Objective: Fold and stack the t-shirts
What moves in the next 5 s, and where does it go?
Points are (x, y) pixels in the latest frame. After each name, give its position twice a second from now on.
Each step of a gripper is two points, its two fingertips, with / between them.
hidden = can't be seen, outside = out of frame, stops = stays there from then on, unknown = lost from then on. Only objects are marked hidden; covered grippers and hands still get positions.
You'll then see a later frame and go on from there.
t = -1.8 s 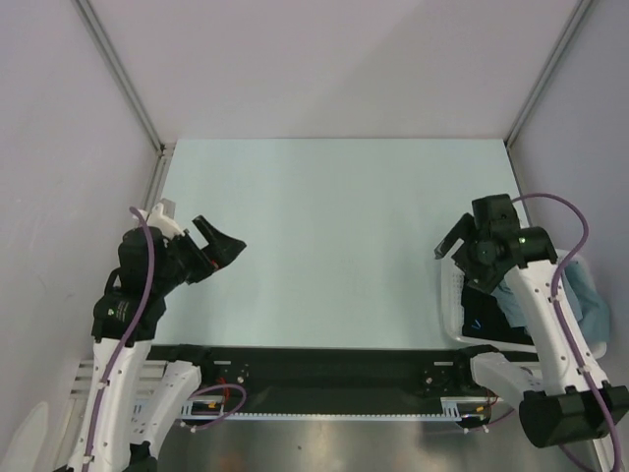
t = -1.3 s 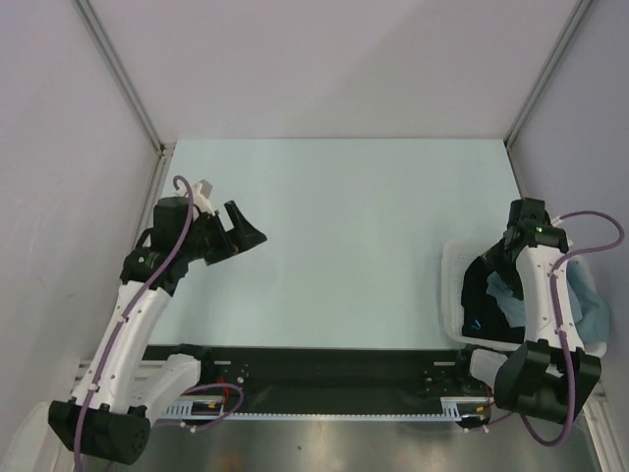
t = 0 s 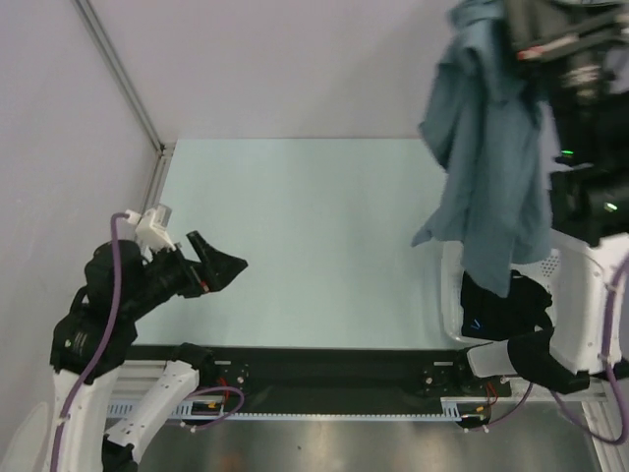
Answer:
blue-grey t-shirt: (489, 147) (358, 247) (342, 269) (341, 269) (338, 269) (336, 268) (336, 268) (326, 266) (321, 267) (321, 268) (320, 247)
robot's left gripper: (219, 265)/(246, 259) (196, 289)/(220, 281) (265, 273)/(290, 266) (288, 261)/(299, 259) (263, 269)/(263, 269) (249, 314)/(271, 308) (229, 271)/(259, 259) (238, 254)/(238, 254) (235, 234)/(249, 231) (178, 246)/(209, 230) (199, 292)/(216, 271)
robot's right gripper: outside (334, 251)/(357, 260) (365, 314)/(391, 311) (363, 324)/(384, 319) (369, 311)/(389, 312) (376, 297)/(394, 299) (374, 275)/(394, 276) (374, 264)/(394, 264) (375, 263)/(394, 264) (376, 259)/(395, 262) (382, 198)/(402, 203)

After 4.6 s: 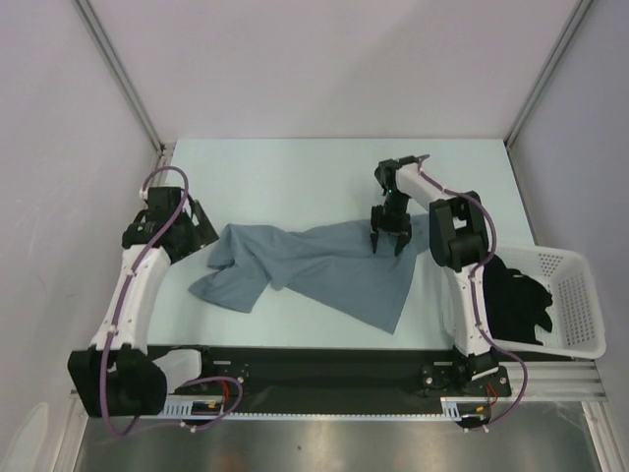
blue-grey t-shirt: (320, 267) (320, 242) (320, 242) (320, 242) (316, 241) (313, 240) (313, 240) (313, 240) (313, 235) (292, 201) (280, 217)
robot's left gripper: (180, 255)/(210, 239) (205, 301)/(220, 280) (200, 298)/(211, 283) (200, 296)/(207, 287) (169, 282)/(169, 282) (166, 279)/(166, 279) (184, 273)/(184, 273) (186, 271)/(186, 271) (201, 252)/(201, 252) (185, 160)/(185, 160) outside
robot's right gripper: (376, 251)/(396, 254) (382, 200)/(405, 205) (371, 230)/(394, 232) (377, 238)/(398, 242) (377, 251)/(397, 255) (391, 274)/(411, 281) (393, 286)/(404, 292) (388, 287)/(394, 291) (397, 261)/(397, 261) (413, 171)/(413, 171) (529, 109)/(529, 109)

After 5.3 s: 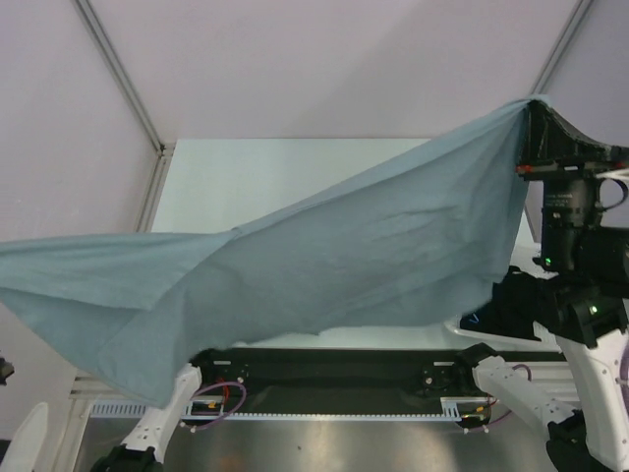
blue-grey t-shirt: (280, 258) (296, 253) (294, 231) (293, 222) (299, 214) (275, 214) (284, 254) (318, 251) (307, 227) (300, 216) (300, 216)
robot's left gripper: outside (159, 87)/(159, 87) (184, 118)/(184, 118) (194, 114)/(194, 114) (205, 94)/(205, 94) outside outside (234, 136)/(234, 136) (189, 97)/(189, 97) (207, 87)/(207, 87) (212, 86)/(212, 86)
robot's right gripper: (534, 96)/(534, 96) (378, 95)/(378, 95) (349, 104)/(349, 104) (396, 114)/(396, 114) (409, 80)/(409, 80) (507, 64)/(507, 64) (475, 80)/(475, 80) (381, 130)/(381, 130) (395, 115)/(395, 115) (398, 126)/(398, 126) (405, 130)/(405, 130)

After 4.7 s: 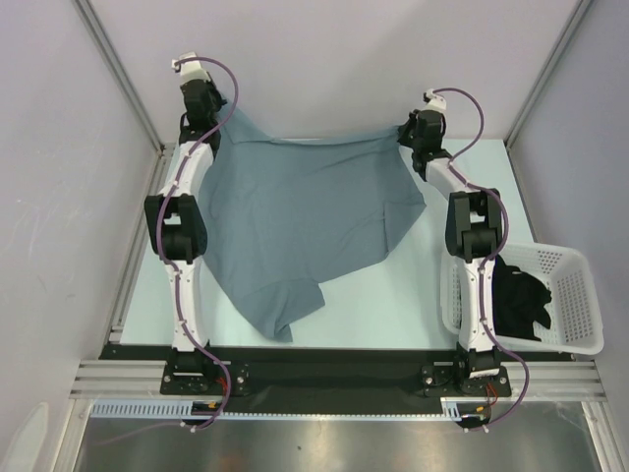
robot's left gripper: (210, 84)/(210, 84) (214, 92)/(214, 92) (181, 117)/(206, 102) (227, 238)/(248, 224) (225, 296)/(239, 280) (227, 296)/(228, 295) (222, 291)/(222, 291) (209, 289)/(209, 289) (211, 291)/(211, 291) (198, 296)/(207, 283) (198, 295)/(207, 283)
robot's right gripper: (403, 129)/(403, 129) (408, 127)/(408, 127) (404, 114)/(424, 121) (380, 183)/(401, 188) (384, 228)/(398, 229) (385, 229)/(398, 230) (385, 227)/(398, 228) (412, 252)/(412, 252) (384, 224)/(398, 225) (378, 211)/(388, 214) (383, 213)/(388, 214)

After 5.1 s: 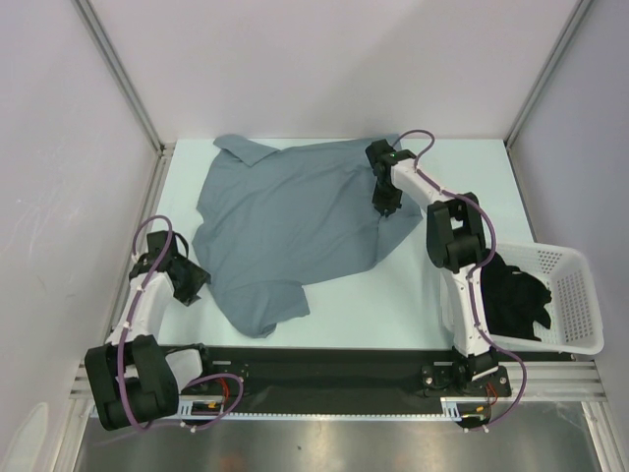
blue-grey t-shirt: (294, 223) (294, 223) (300, 224) (301, 224) (301, 226) (300, 230) (300, 231) stops
robot's left gripper: (198, 295)/(207, 283) (196, 292)/(205, 280) (194, 291)/(204, 280) (200, 301)/(208, 290) (210, 299)/(216, 289) (206, 297)/(206, 297) (182, 304)/(201, 277) (208, 290)/(224, 275) (220, 309)/(237, 296) stops
robot's right gripper: (385, 214)/(387, 215) (404, 226)/(404, 226) (431, 257)/(431, 257) (437, 254)/(437, 254) (434, 253)/(434, 253) (436, 263)/(436, 263) (391, 260)/(415, 257) (303, 323)/(317, 315) (293, 325)/(302, 319) (296, 336)/(296, 335) (300, 310)/(305, 311)

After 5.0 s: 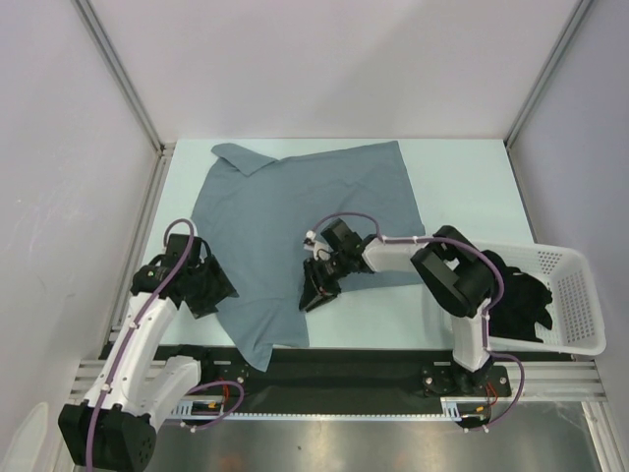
robot's left gripper: (217, 308)/(236, 294) (222, 301)/(239, 288) (215, 298)/(232, 287) (201, 259)/(226, 247) (241, 310)/(259, 302) (238, 339)/(256, 328) (228, 350)/(246, 335) (204, 296)/(223, 279) (232, 277)/(250, 264) (220, 289)/(234, 275) (191, 268)/(209, 252)
robot's right gripper: (300, 310)/(305, 311) (322, 295)/(336, 290) (332, 253)/(347, 249) (343, 247)/(364, 241) (304, 292)/(309, 289) (290, 314)/(294, 311) (293, 342)/(297, 338) (275, 311)/(287, 302) (356, 257)/(373, 256) (386, 273)/(403, 273) (386, 251)/(404, 250)

